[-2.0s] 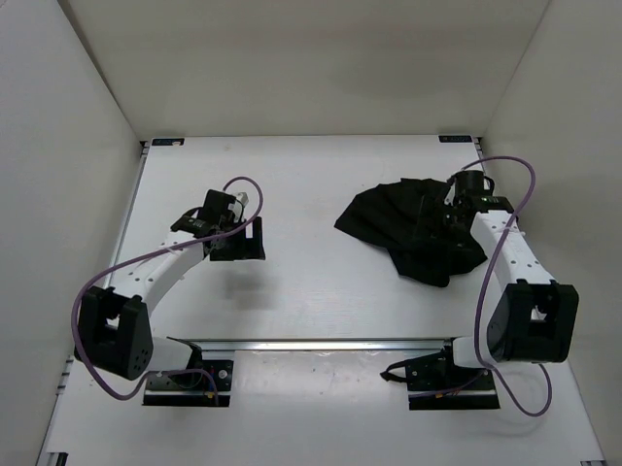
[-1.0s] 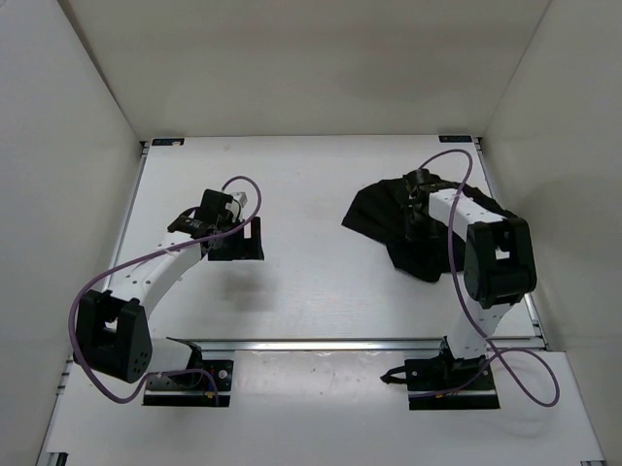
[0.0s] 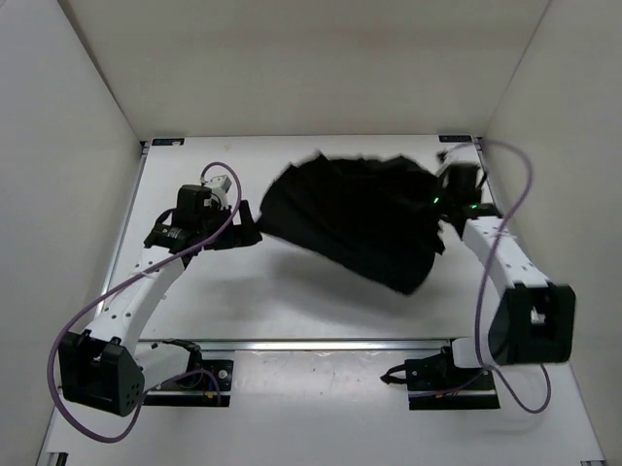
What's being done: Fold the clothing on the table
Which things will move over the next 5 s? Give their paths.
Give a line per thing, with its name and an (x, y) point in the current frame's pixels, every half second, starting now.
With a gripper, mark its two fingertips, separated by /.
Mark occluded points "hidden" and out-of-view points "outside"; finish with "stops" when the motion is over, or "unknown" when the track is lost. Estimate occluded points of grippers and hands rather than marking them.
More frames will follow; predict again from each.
black pleated skirt: (356, 216) (345, 299) (338, 265) (330, 230) (352, 233) (354, 245) (352, 249) (339, 246) (304, 241) (296, 245) (290, 244)
robot's left gripper: (231, 240)/(262, 237) (243, 250)/(272, 247) (254, 247)/(282, 244) (251, 252)/(279, 248) (240, 237)/(268, 232) (247, 234)/(275, 228) (261, 218)/(288, 214) (265, 218)/(292, 214) (269, 220)/(295, 217) (307, 249)/(332, 252) (313, 288)/(316, 288)
robot's right gripper: (401, 207)/(401, 207) (371, 240)/(371, 240) (379, 212)/(379, 212) (339, 178)/(339, 178) (407, 215)/(407, 215) (392, 248)/(413, 252) (408, 255)/(433, 263) (400, 249)/(405, 251) (345, 256)/(358, 255) (389, 245)/(409, 249) (386, 232)/(405, 235)

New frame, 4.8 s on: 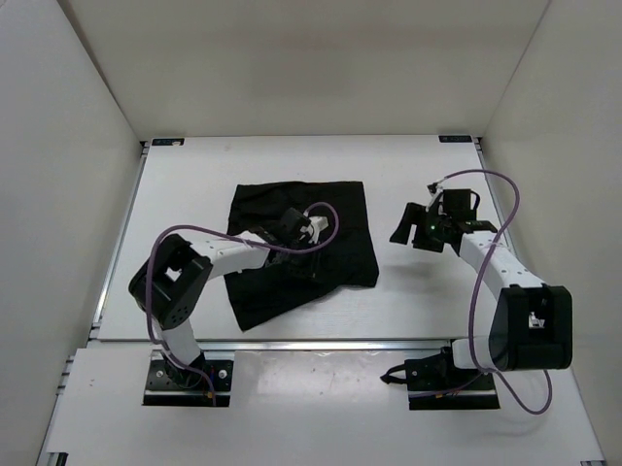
black pleated skirt: (296, 245) (277, 242) (269, 238) (266, 237) (280, 238) (299, 239) (302, 245) (298, 247) (296, 247) (295, 248) (292, 251)
robot's left gripper: (319, 280)/(327, 281) (278, 288)/(278, 288) (230, 258)/(244, 251) (227, 270)/(254, 255) (226, 273)/(253, 258) (234, 252)/(262, 239) (244, 258)/(273, 248) (242, 298)/(269, 285) (253, 309)/(269, 300) (256, 308)/(256, 308) (254, 313)/(255, 312)
robot's right gripper: (392, 239)/(411, 243) (382, 226)/(403, 229) (349, 208)/(372, 204) (341, 224)/(360, 217) (344, 222)/(344, 222) (380, 239)/(380, 239) (365, 277)/(380, 278) (370, 272)/(390, 272) (368, 278)/(384, 278) (366, 274)/(384, 275) (360, 283)/(372, 284)

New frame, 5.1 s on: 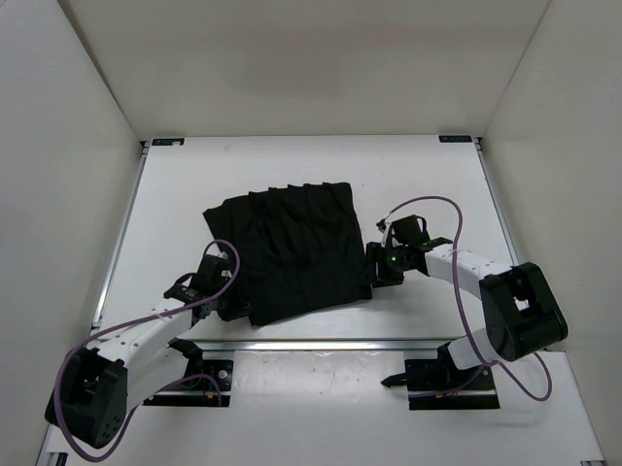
black pleated skirt: (292, 251) (304, 242) (317, 233) (322, 229) (322, 219) (321, 210) (327, 231) (342, 151) (341, 193) (337, 250) (340, 202)
robot's left gripper: (254, 312)/(256, 312) (254, 308)/(255, 307) (275, 208)/(277, 208) (271, 291)/(272, 291) (278, 103)/(280, 103) (262, 216)/(264, 216) (260, 261)/(261, 261) (279, 151)/(281, 151) (276, 248)/(277, 248) (259, 239)/(261, 239) (287, 166)/(288, 166)
robot's right gripper: (360, 284)/(370, 285) (364, 283)/(364, 283) (393, 205)/(393, 205) (387, 277)/(387, 277) (407, 107)/(407, 107) (390, 213)/(390, 213) (390, 259)/(390, 259) (403, 148)/(403, 148) (403, 238)/(403, 238) (383, 247)/(383, 247) (408, 164)/(408, 164)

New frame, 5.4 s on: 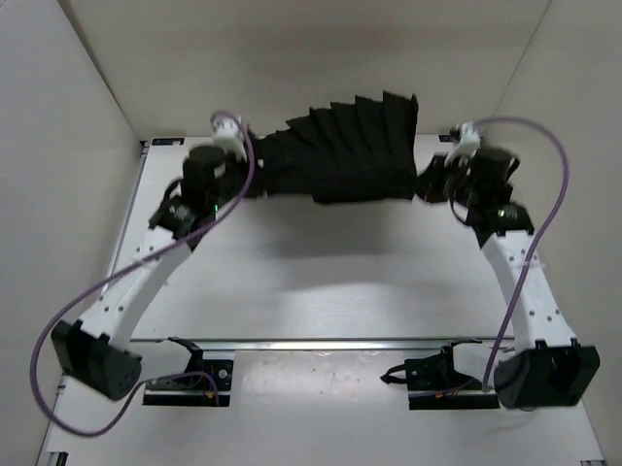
black pleated skirt: (342, 156) (329, 244) (331, 206) (331, 204) (324, 260) (323, 249) (325, 238) (323, 237) (322, 236) (324, 234) (327, 226)
robot's left gripper: (271, 175)/(272, 175) (257, 248)/(259, 247) (269, 212)/(271, 211) (268, 232)/(270, 232) (260, 253)/(261, 253) (240, 217)/(269, 210) (244, 214)/(270, 211) (259, 238)/(263, 238) (255, 245)/(257, 245) (256, 245)/(258, 245) (276, 247)/(277, 247)
robot's right gripper: (410, 184)/(410, 184) (387, 252)/(387, 252) (386, 207)/(386, 207) (390, 238)/(390, 238) (386, 260)/(386, 260) (383, 207)/(401, 213) (383, 222)/(406, 226) (373, 242)/(397, 243) (381, 246)/(407, 249) (382, 247)/(383, 247) (386, 203)/(386, 203)

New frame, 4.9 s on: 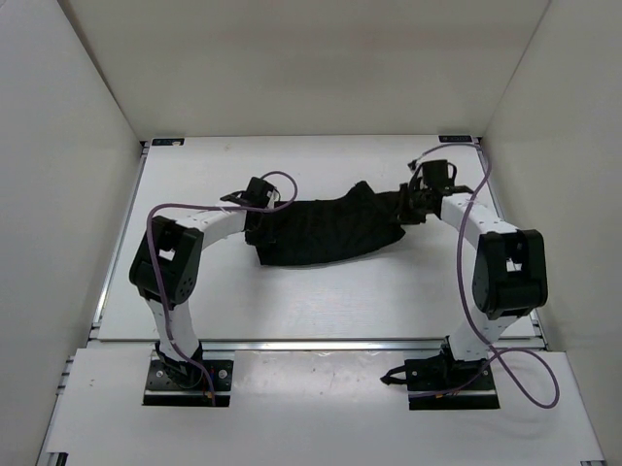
black pleated skirt: (328, 228) (323, 220) (315, 227) stops
robot's left gripper: (269, 247)/(270, 247) (297, 248)/(298, 248) (299, 252)/(300, 252) (293, 252)/(296, 251) (259, 229)/(277, 222) (260, 235)/(272, 230) (256, 233)/(271, 226) (294, 225)/(300, 223) (308, 252)/(309, 252) (282, 209)/(305, 202) (214, 248)/(247, 243)
robot's right gripper: (389, 221)/(389, 221) (335, 202)/(335, 202) (310, 229)/(310, 229) (300, 250)/(315, 243) (327, 199)/(334, 196) (311, 213)/(313, 212) (300, 242)/(303, 241) (334, 194)/(334, 194) (334, 228)/(334, 228) (345, 180)/(364, 178) (380, 244)/(402, 245)

